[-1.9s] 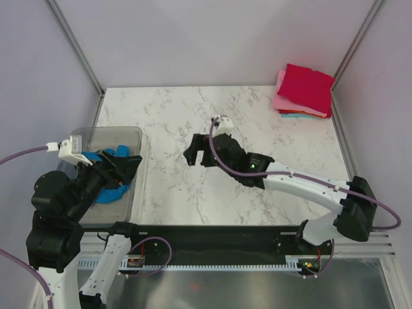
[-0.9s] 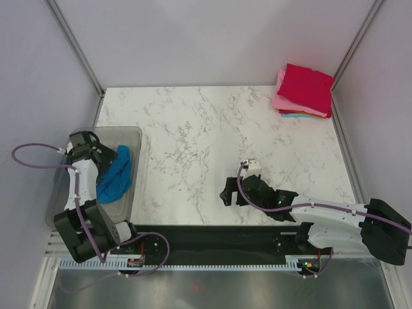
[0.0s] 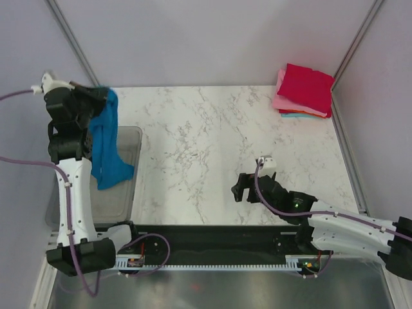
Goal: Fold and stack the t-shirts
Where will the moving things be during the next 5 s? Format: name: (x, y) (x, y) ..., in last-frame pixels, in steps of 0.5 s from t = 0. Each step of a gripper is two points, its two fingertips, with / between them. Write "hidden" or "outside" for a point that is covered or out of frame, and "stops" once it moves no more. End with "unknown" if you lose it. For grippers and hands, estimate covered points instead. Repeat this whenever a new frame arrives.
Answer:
blue t-shirt: (107, 143) (213, 60) (225, 108) (237, 157) (241, 174) (241, 174) (241, 174) (241, 174) (241, 174) (241, 174) (227, 166)
robot's left gripper: (106, 89)/(106, 89) (172, 60)/(173, 60) (150, 136)/(164, 131) (149, 114)/(138, 126) (131, 112)/(116, 132) (129, 111)/(115, 130) (116, 108)/(116, 114) (157, 150)/(173, 140) (170, 160)/(184, 152) (179, 159)/(180, 158) (154, 126)/(154, 126)
robot's right gripper: (233, 188)/(253, 186) (302, 130)/(322, 139) (294, 150)/(316, 157) (241, 160)/(263, 162) (210, 147)/(229, 148) (212, 151)/(221, 151) (195, 148)/(198, 148) (222, 163)/(241, 160) (244, 176)/(263, 176) (246, 177)/(266, 177) (260, 173)/(281, 177)

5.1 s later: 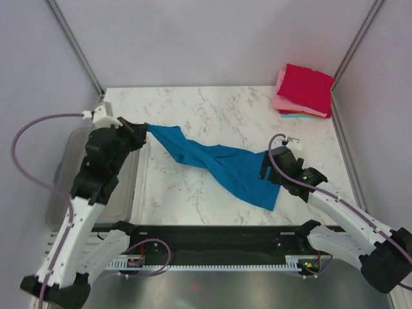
blue t-shirt: (225, 165) (218, 168) (219, 168) (219, 168) (217, 166) (218, 167) (212, 137) (211, 136) (187, 158) (178, 167) (179, 166)
robot's left gripper: (147, 125)/(147, 125) (151, 167)/(151, 167) (153, 166)/(153, 166) (153, 165)/(153, 165) (153, 165)/(153, 165) (148, 151)/(148, 151) (102, 82)/(102, 82) (115, 98)/(115, 98) (144, 144)/(144, 144) (146, 152)/(146, 152) (146, 156)/(146, 156)
robot's right gripper: (262, 171)/(283, 176) (260, 172)/(271, 176) (236, 191)/(247, 193) (235, 197)/(248, 198) (240, 194)/(243, 194) (243, 155)/(243, 155) (320, 116)/(322, 117) (293, 124)/(322, 130) (234, 177)/(253, 177) (221, 157)/(237, 158) (224, 156)/(228, 156)

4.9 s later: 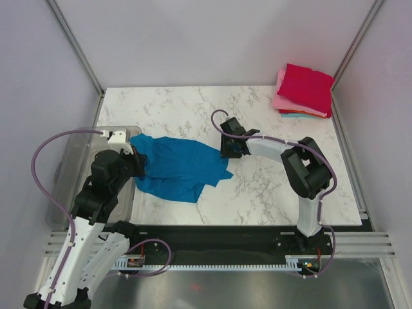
blue t-shirt: (178, 167) (180, 165) (212, 151) (239, 156) (247, 158) (236, 160) (223, 163) (218, 164) (218, 165) (218, 165) (222, 162)
robot's left gripper: (146, 155)/(146, 155) (148, 139)/(148, 139) (181, 73)/(182, 73) (201, 135)/(218, 139) (202, 190)/(218, 193) (227, 196)/(227, 196) (145, 139)/(165, 133) (174, 188)/(190, 189) (163, 223)/(180, 223) (164, 229)/(178, 227) (176, 224)/(176, 224)
robot's right gripper: (223, 156)/(230, 156) (229, 145)/(229, 145) (265, 114)/(265, 114) (276, 131)/(276, 131) (280, 135)/(280, 135) (285, 141)/(285, 141) (298, 144)/(298, 144) (291, 155)/(291, 155) (287, 165)/(287, 165) stops

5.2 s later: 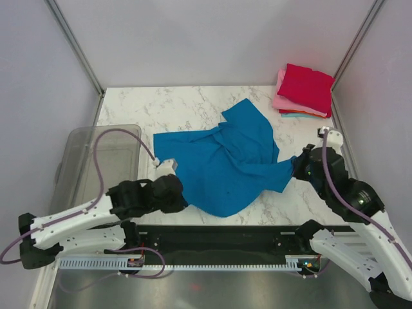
blue t-shirt: (224, 160) (222, 169) (225, 166) (225, 165) (225, 164) (225, 160) (226, 158) (229, 154) stops
robot's left gripper: (187, 204)/(187, 204) (129, 145)/(129, 145) (118, 130)/(118, 130) (175, 104)/(175, 104) (150, 118)/(169, 118) (164, 138)/(182, 139) (166, 132)/(183, 131) (171, 115)/(188, 115) (155, 132)/(177, 131) (149, 195)/(168, 188) (152, 202)/(166, 194)
robot's right gripper: (293, 160)/(293, 160) (374, 139)/(374, 139) outside (273, 70)/(273, 70) (246, 108)/(266, 105) (240, 123)/(260, 123) (233, 114)/(250, 117) (241, 106)/(257, 112) (242, 102)/(262, 106) (254, 165)/(273, 169) (257, 174)/(276, 178)

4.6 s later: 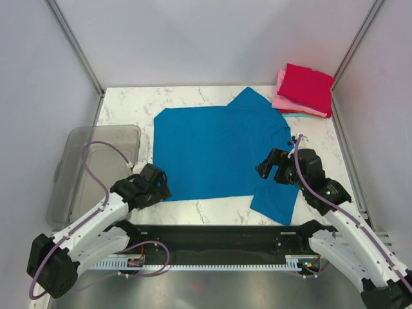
blue t-shirt: (229, 154) (229, 154) (229, 154) (229, 154) (229, 154) (228, 152) (225, 145) (223, 139) (225, 136) stops
robot's left gripper: (149, 202)/(167, 194) (154, 200)/(164, 194) (158, 181)/(158, 181) (159, 185)/(159, 185) (161, 185)/(161, 185) (161, 184)/(161, 184) (160, 170)/(160, 170) (155, 162)/(155, 162) (157, 152)/(157, 152) (155, 147)/(158, 146) (150, 135)/(164, 129)
robot's right gripper: (256, 167)/(276, 171) (259, 174)/(278, 179) (270, 189)/(290, 200) (264, 204)/(280, 212) (266, 211)/(274, 215) (268, 212)/(268, 212) (268, 177)/(268, 177) (273, 147)/(273, 147) (272, 131)/(272, 131) (269, 124)/(273, 125) (271, 117)/(286, 119)

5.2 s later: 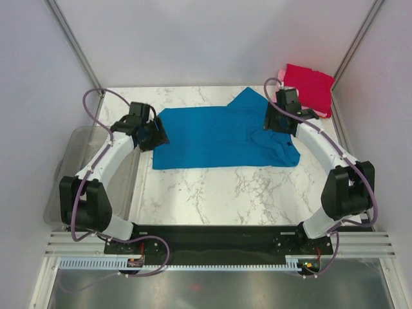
blue t-shirt: (225, 135) (225, 135) (225, 135) (225, 135) (225, 135) (225, 135) (226, 135) (229, 138) (232, 152) (233, 158) (233, 158)
robot's left gripper: (154, 147)/(168, 142) (154, 173)/(168, 165) (152, 170)/(165, 162) (152, 168)/(164, 160) (153, 167)/(164, 160) (155, 167)/(166, 160) (156, 165)/(163, 161) (156, 164)/(156, 164) (156, 181)/(156, 181) (156, 190)/(165, 182) (154, 130)/(163, 125)
robot's right gripper: (266, 127)/(281, 130) (278, 161)/(292, 164) (296, 169)/(304, 175) (291, 162)/(297, 169) (296, 160)/(300, 166) (292, 159)/(295, 165) (291, 162)/(294, 166) (305, 166)/(305, 166) (314, 187)/(314, 187) (315, 179)/(320, 201) (311, 139)/(324, 157)

